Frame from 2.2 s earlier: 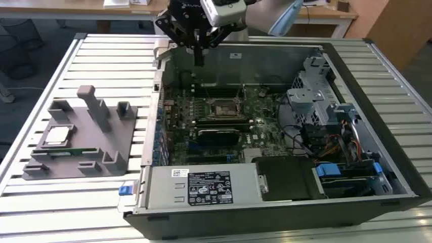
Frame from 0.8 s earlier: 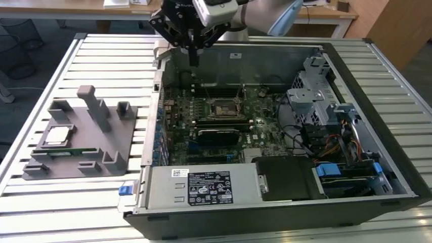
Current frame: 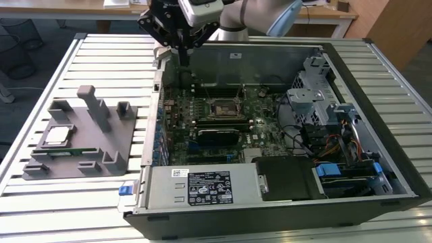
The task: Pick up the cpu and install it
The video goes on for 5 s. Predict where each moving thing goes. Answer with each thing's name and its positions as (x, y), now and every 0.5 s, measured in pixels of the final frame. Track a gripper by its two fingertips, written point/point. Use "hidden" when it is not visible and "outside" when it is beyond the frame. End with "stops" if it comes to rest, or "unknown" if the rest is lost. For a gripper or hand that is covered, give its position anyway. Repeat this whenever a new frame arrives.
gripper: (185, 70)/(185, 70) (179, 70)/(179, 70) (173, 70)/(173, 70) (168, 70)/(167, 70) (163, 71)/(163, 71) (158, 71)/(158, 71) (153, 71)/(152, 71) (148, 72)/(147, 72) (143, 72)/(143, 72) (138, 72)/(137, 72) (131, 72)/(131, 72)

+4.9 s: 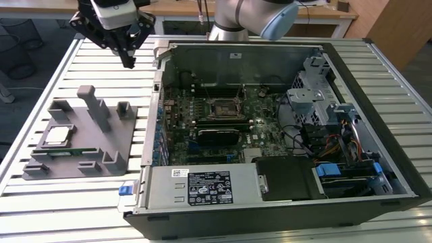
gripper: (133, 72)/(132, 72) (125, 72)/(125, 72) (115, 73)/(114, 73) (104, 74)/(103, 74) (91, 75)/(91, 75) (80, 76)/(80, 76) (73, 78)/(72, 78) (64, 79)/(64, 79) (53, 81)/(53, 81) (42, 82)/(42, 82) (32, 84)/(32, 84)

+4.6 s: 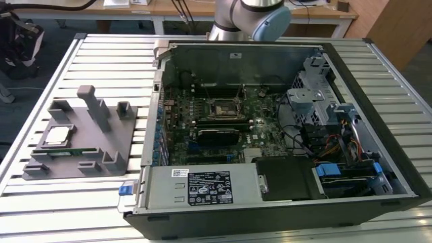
gripper: (40, 83)/(40, 83) (30, 84)/(30, 84) (22, 85)/(21, 85) (19, 85)/(19, 85) (19, 85)/(18, 85) (20, 87)/(19, 87) (21, 92)/(21, 92) (28, 96)/(21, 96) (35, 99)/(19, 99) (40, 102)/(16, 102) (46, 104)/(13, 105)

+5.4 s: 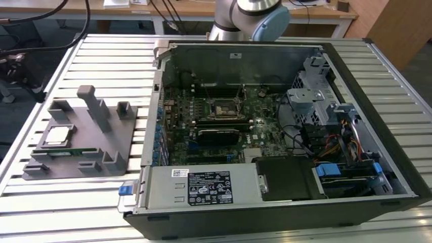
gripper: (48, 107)/(12, 108) (52, 110)/(16, 111) (56, 112)/(21, 114) (58, 115)/(24, 117) (60, 118)/(27, 119) (63, 120)/(29, 122) (64, 123)/(32, 124) (66, 125)/(34, 127) (68, 128)/(37, 129) (70, 130)/(38, 132) (70, 131)/(39, 133)

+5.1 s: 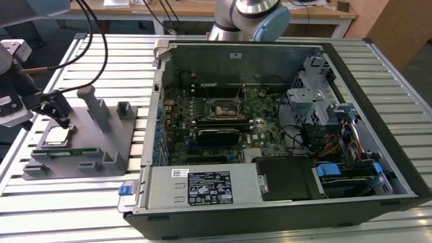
gripper: (71, 131)/(39, 133) (72, 133)/(41, 135) (73, 136)/(46, 138) (74, 137)/(47, 139) (73, 137)/(50, 139) (74, 138)/(51, 140) stops

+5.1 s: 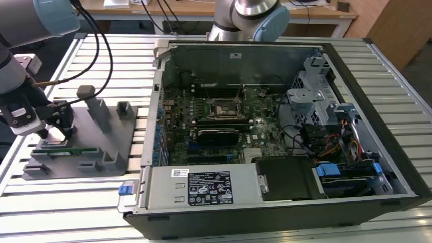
silver square CPU: (58, 135) (58, 135) (58, 135) (58, 135) (58, 135) (56, 134) (54, 132) (52, 130) (51, 129) stops
gripper: (73, 139)/(53, 141) (73, 139)/(53, 141) (73, 139)/(53, 141) (74, 139)/(51, 141) (72, 139)/(53, 141) (71, 139)/(53, 140) (70, 137)/(51, 139) (69, 136)/(50, 137) (67, 134)/(48, 135) stops

